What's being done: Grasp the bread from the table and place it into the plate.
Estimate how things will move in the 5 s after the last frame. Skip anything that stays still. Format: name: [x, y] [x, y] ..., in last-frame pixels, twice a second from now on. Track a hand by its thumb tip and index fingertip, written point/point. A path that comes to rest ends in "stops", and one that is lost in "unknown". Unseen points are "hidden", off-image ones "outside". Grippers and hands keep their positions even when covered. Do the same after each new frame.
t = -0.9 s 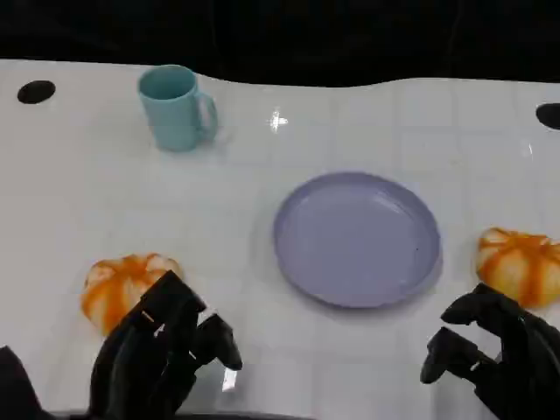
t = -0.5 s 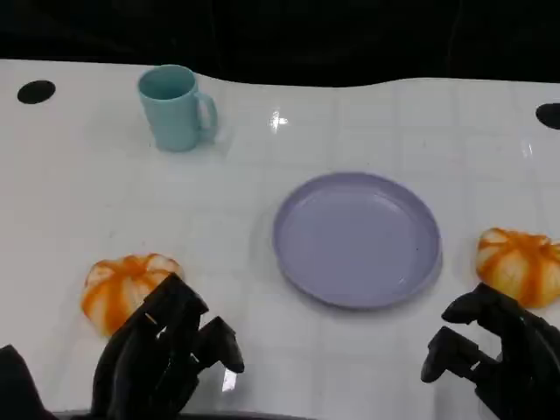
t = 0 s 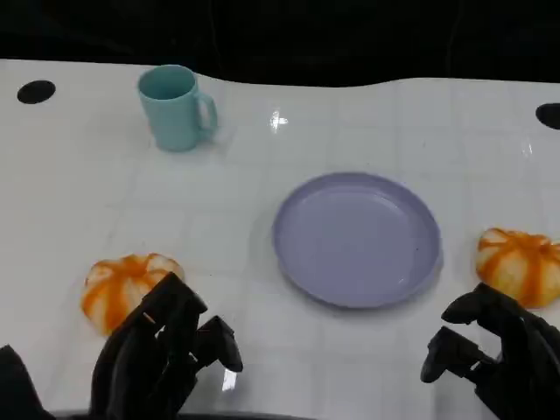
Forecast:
orange striped bread bun: [132, 294] [132, 294] [132, 294] [132, 294] [132, 294] [136, 291] [140, 286] [145, 270] [164, 228] [196, 191] [293, 172]
left robot hand: [238, 368]/[203, 312] [239, 333]/[248, 277] [200, 339]/[218, 237] [178, 336]/[197, 241] [157, 333]/[177, 245] [154, 325]/[176, 248] [154, 315]/[175, 252] [162, 298]/[172, 250] [182, 258]/[190, 215] [215, 226]/[220, 181] [305, 207]/[317, 164]

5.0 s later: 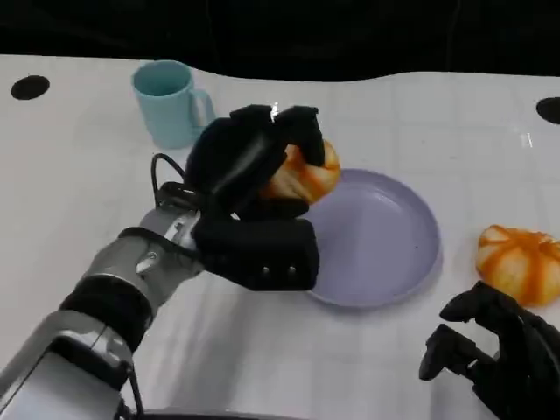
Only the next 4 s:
orange striped bread bun: [293, 172] [321, 185] [345, 199] [353, 218] [361, 237] [364, 245] stops
left robot hand: [305, 207]/[317, 164] [327, 218]/[346, 177] [343, 227]/[369, 185] [339, 233]/[368, 174] [335, 238]/[367, 162] [312, 265]/[328, 191] [277, 306]/[262, 246] [242, 356]/[208, 296] [241, 372]/[206, 311]

